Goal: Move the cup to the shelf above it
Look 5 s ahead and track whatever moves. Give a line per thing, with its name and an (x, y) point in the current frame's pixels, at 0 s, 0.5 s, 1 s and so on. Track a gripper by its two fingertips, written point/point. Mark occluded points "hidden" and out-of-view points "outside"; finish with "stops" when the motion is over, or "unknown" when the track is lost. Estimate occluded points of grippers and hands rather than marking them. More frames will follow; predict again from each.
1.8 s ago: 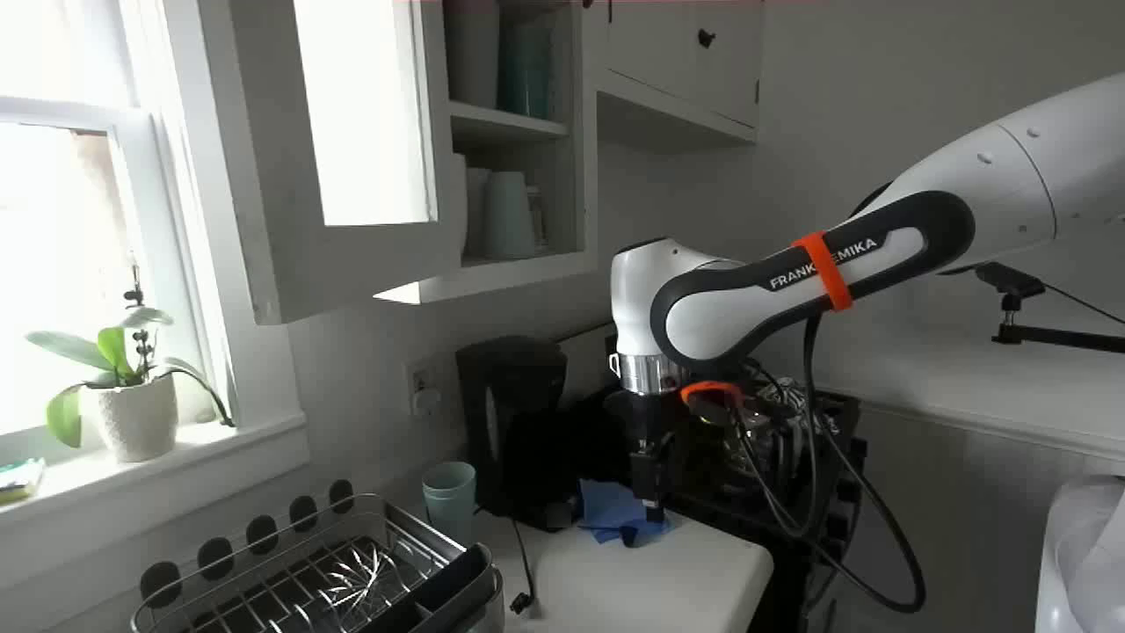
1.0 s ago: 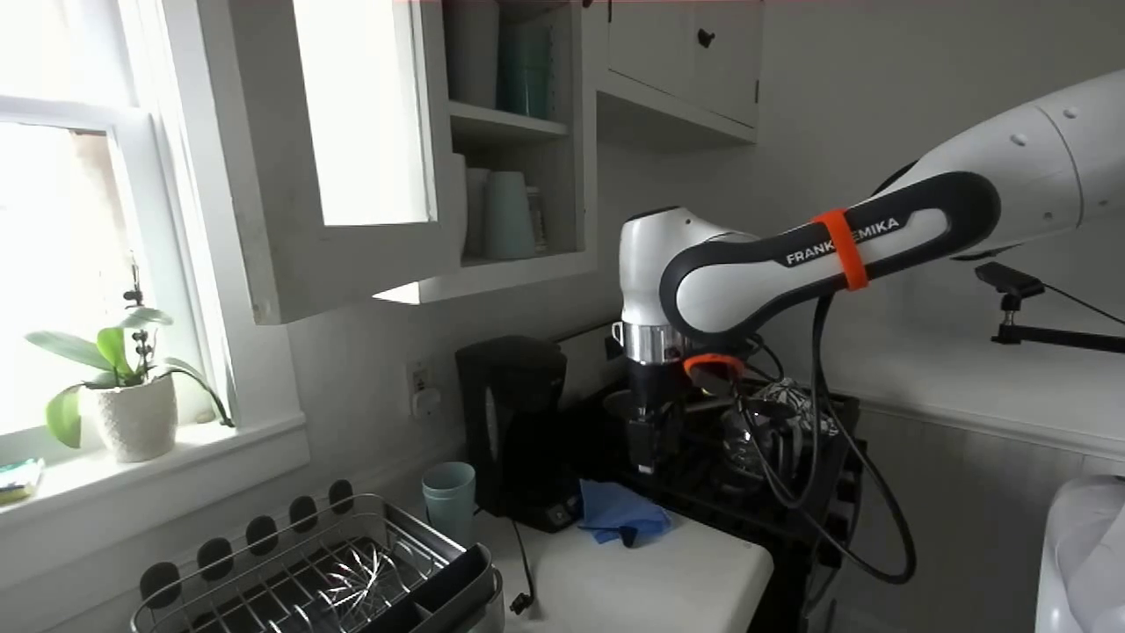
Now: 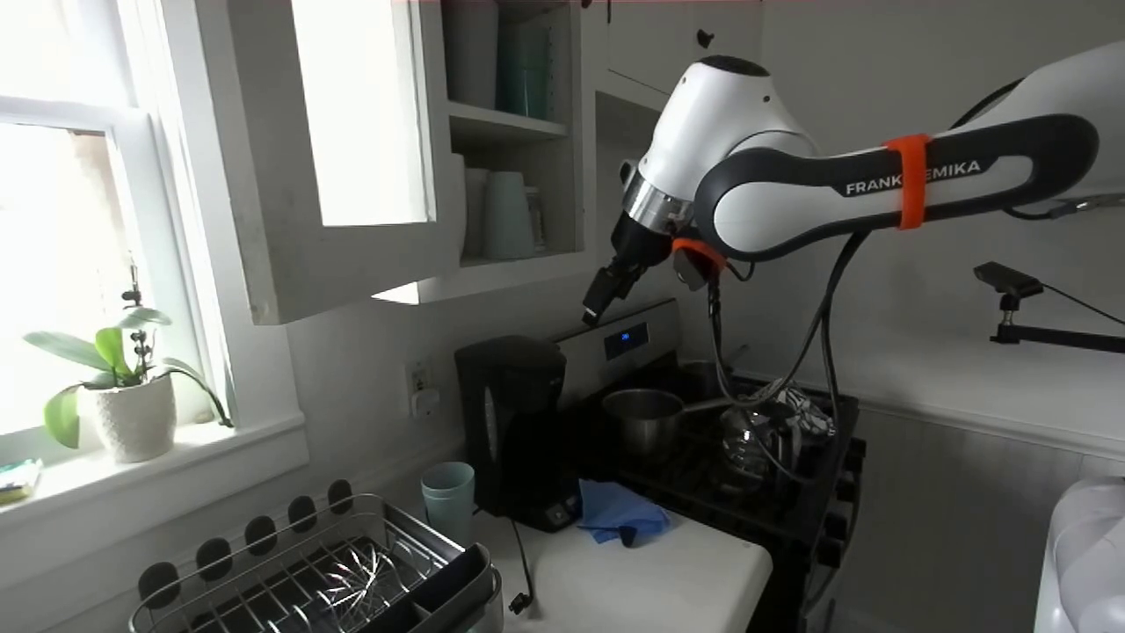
light blue upside-down cup: (508, 216) (508, 216) (508, 216) (508, 216) (508, 216) (508, 216) (508, 216) (516, 202) (533, 183) (554, 166) (568, 131)
gripper: (618, 296)/(590, 321) (614, 274)/(584, 296) (611, 216)/(577, 231) (576, 201)/(540, 211) (548, 203)/(511, 211) (531, 210)/(495, 217) (522, 211)/(492, 216) (529, 197)/(499, 201) (555, 186)/(525, 191) (572, 174)/(542, 181) (590, 125)/(559, 129)

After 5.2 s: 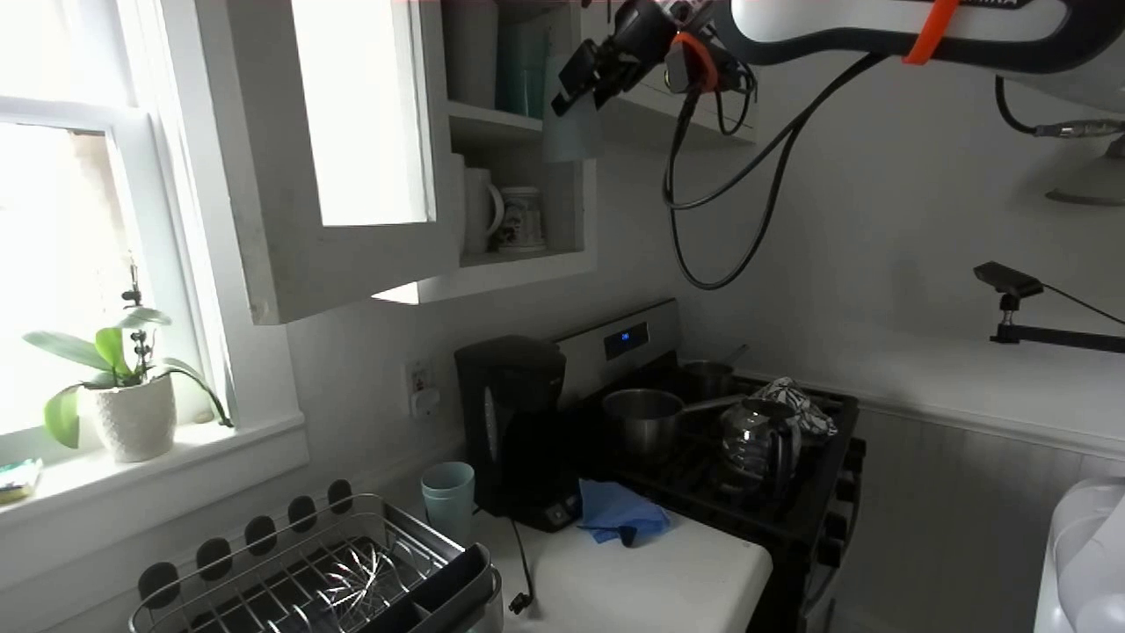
light blue upside-down cup: (571, 111) (535, 60) (518, 58) (509, 64) (493, 66) (484, 65) (475, 64) (466, 62) (458, 61) (450, 59) (448, 58)
gripper: (590, 106)/(559, 108) (558, 53)/(525, 48) (539, 49)/(506, 42) (532, 60)/(499, 53) (519, 57)/(486, 44) (509, 56)/(475, 39) (495, 61)/(461, 42) (495, 67)/(452, 44) (493, 64)/(450, 41) (506, 49)/(463, 25) (539, 56)/(498, 31)

